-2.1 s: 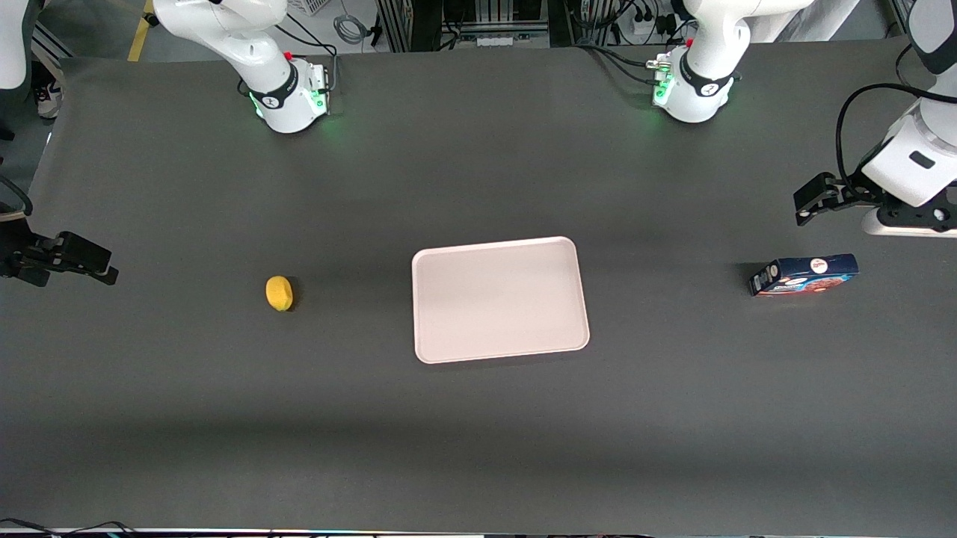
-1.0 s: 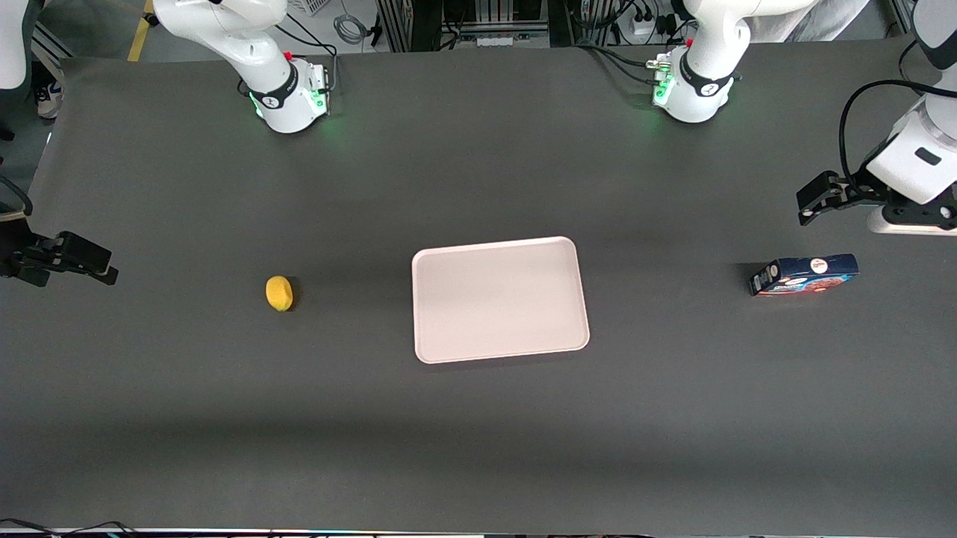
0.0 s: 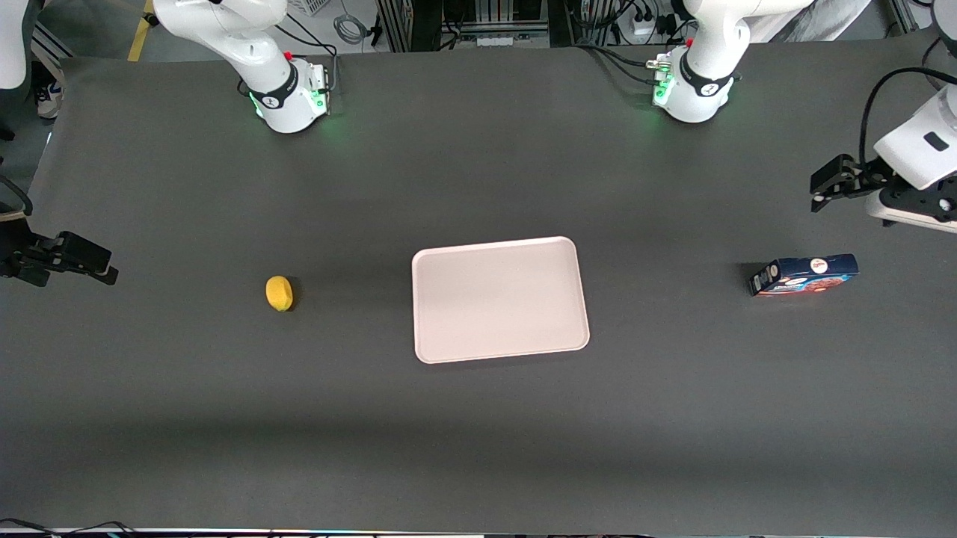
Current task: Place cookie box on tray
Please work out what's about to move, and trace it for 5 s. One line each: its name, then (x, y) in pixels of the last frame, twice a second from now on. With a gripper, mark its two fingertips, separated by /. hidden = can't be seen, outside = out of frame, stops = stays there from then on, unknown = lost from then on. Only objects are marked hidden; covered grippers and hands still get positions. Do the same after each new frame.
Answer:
right gripper: (876, 214)/(938, 226) (854, 220)/(903, 271) (842, 227)/(870, 278) (836, 224)/(858, 271) (816, 229)/(837, 272) (804, 241)/(824, 282) (808, 248)/(828, 290) (813, 251)/(832, 293) (809, 250)/(828, 291) (800, 250)/(819, 292) (792, 253)/(810, 295)

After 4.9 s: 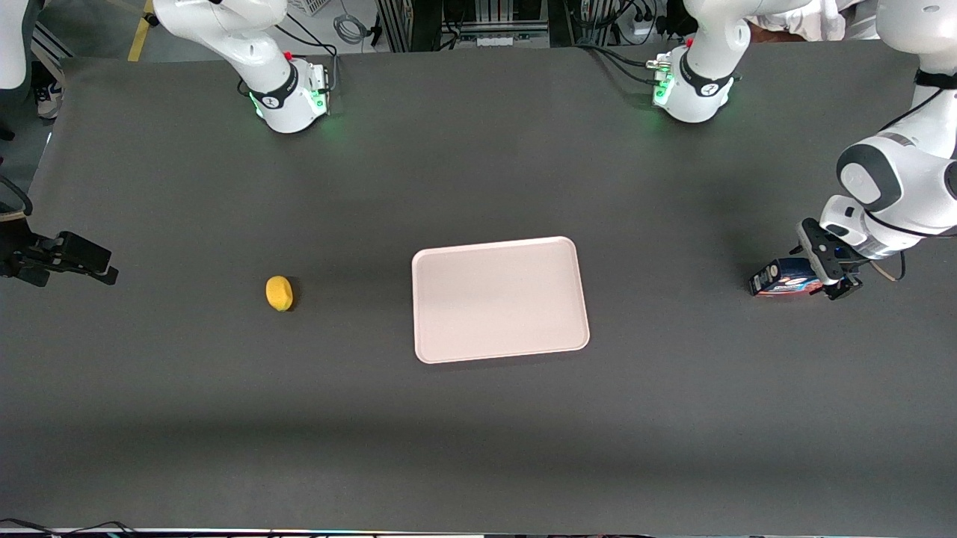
blue cookie box: (804, 275) (804, 275) (802, 277) (804, 279) (822, 284) (854, 278) (825, 271) (736, 258) (653, 242) (595, 250) (572, 268)
right gripper: (792, 253)/(810, 294) (792, 255)/(810, 296) (796, 263)/(808, 290) (801, 266)/(811, 290) (826, 271)/(836, 293) (865, 263)/(874, 287) (833, 253)/(847, 276) (734, 242)/(757, 257) (645, 235)/(671, 239) (587, 246)/(611, 243) (561, 267)/(584, 264)

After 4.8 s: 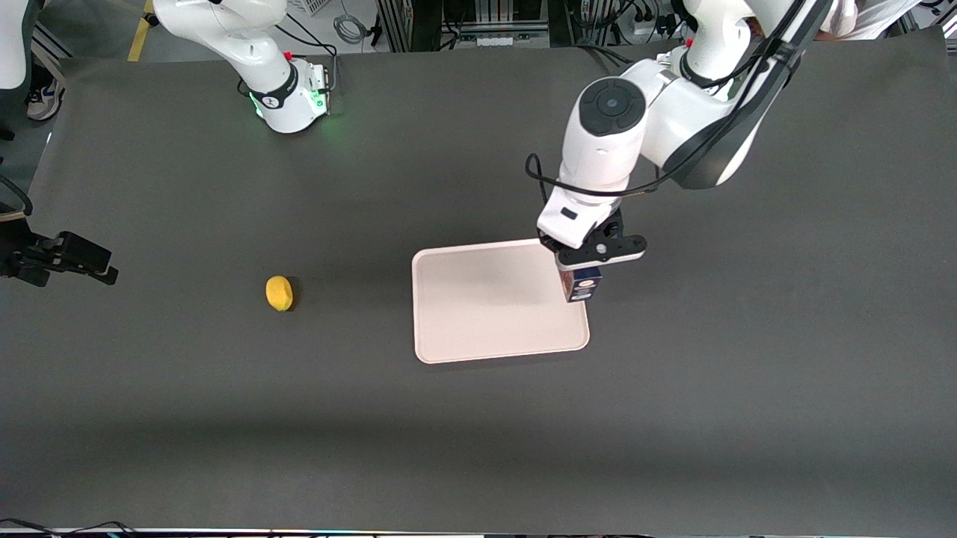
blue cookie box: (576, 263) (566, 276) (558, 284) stops
right gripper: (565, 262)/(588, 259) (556, 276)/(577, 273) (548, 284)/(569, 281) (543, 285)/(564, 282) (539, 287)/(564, 283) (534, 287)/(569, 282) (532, 287)/(576, 281) (562, 260)/(614, 257) (731, 252)/(792, 256) (861, 231)/(923, 237) (883, 216)/(946, 220)

